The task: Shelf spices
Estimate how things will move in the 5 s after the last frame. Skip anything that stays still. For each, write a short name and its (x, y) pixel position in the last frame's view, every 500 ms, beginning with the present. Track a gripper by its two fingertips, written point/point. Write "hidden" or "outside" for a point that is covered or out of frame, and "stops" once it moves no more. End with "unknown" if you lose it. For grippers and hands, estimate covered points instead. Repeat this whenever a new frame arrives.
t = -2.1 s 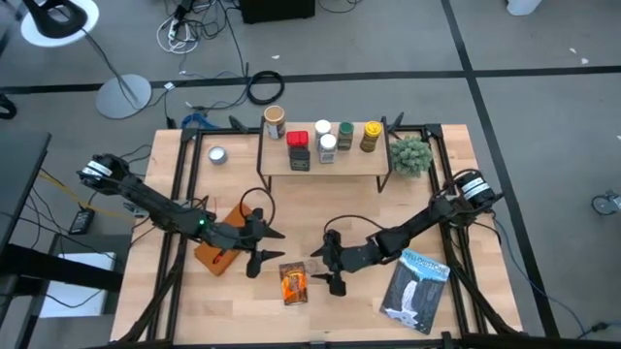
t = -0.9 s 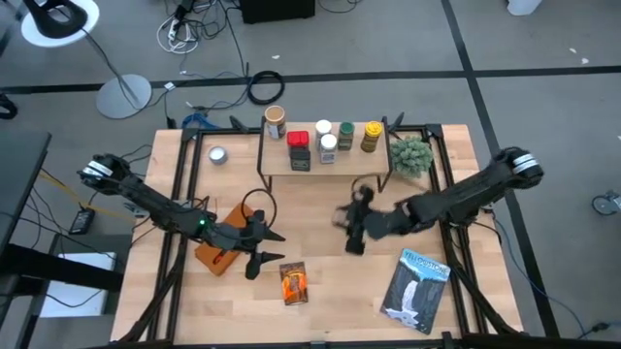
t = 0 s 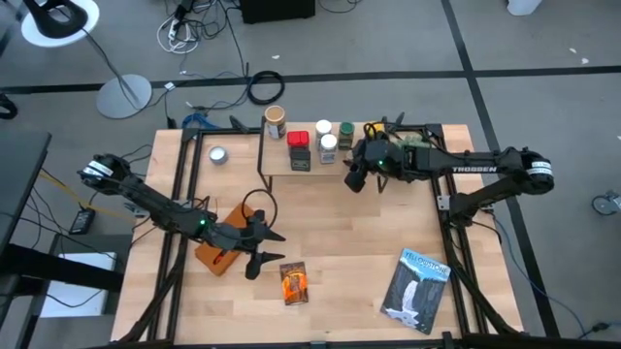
robot's left gripper: (286, 240)/(285, 256) (286, 240)/(285, 256) (286, 240)/(285, 256) (286, 239)/(286, 254) (280, 250)/(283, 261) (286, 262)/(286, 274) (286, 264)/(287, 272) (289, 271)/(289, 272) (290, 271)/(290, 271) (291, 272)/(291, 272) (295, 266)/(295, 266)
robot's right gripper: (344, 161)/(351, 152) (344, 160)/(354, 147) (349, 156)/(358, 143) (349, 216)/(353, 202) (335, 257)/(338, 245) (328, 263)/(331, 252) (328, 263)/(331, 252) (319, 263)/(322, 252) (307, 258)/(310, 247) stops

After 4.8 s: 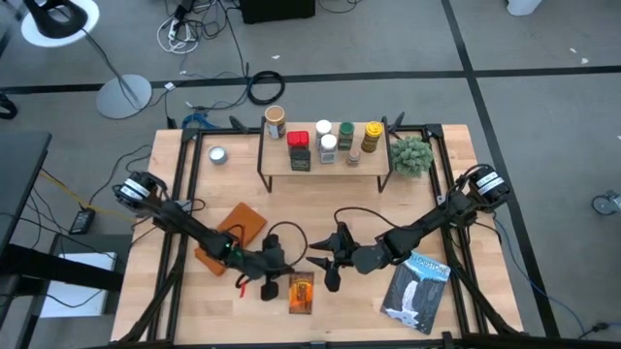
orange spice packet: (301, 293) (294, 266) (290, 229) (289, 228) (289, 228) (288, 226) (286, 224) (285, 223) stops
robot's left gripper: (295, 272)/(295, 272) (292, 253)/(292, 253) (292, 218)/(292, 218) (288, 212)/(288, 212) (289, 208)/(290, 217) (290, 222)/(293, 231) (288, 221)/(292, 229) (283, 208)/(288, 218) (282, 216)/(284, 227) (280, 214)/(283, 224) (281, 220)/(281, 220)

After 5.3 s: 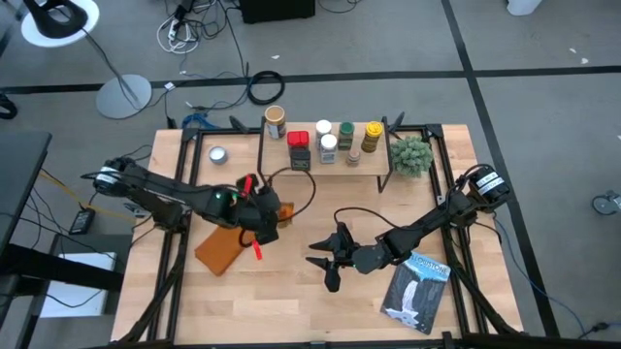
orange spice packet: (281, 215) (278, 178) (276, 150) stops
robot's left gripper: (275, 204)/(275, 204) (269, 162)/(269, 162) (269, 144)/(269, 144) (268, 146)/(271, 149) (270, 141)/(275, 148) (268, 159)/(272, 167) (258, 217)/(258, 225) (246, 211)/(245, 219) (241, 210)/(239, 218) (242, 205)/(241, 213) (243, 203)/(242, 211)

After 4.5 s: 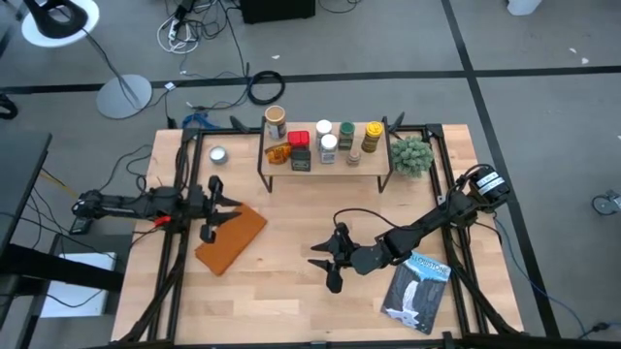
robot's right gripper: (308, 260)/(311, 249) (308, 259)/(311, 247) (308, 244)/(309, 233) (353, 209)/(353, 199) (372, 212)/(370, 203) (375, 210)/(376, 200) (380, 213)/(380, 204) (380, 220)/(380, 210) stops

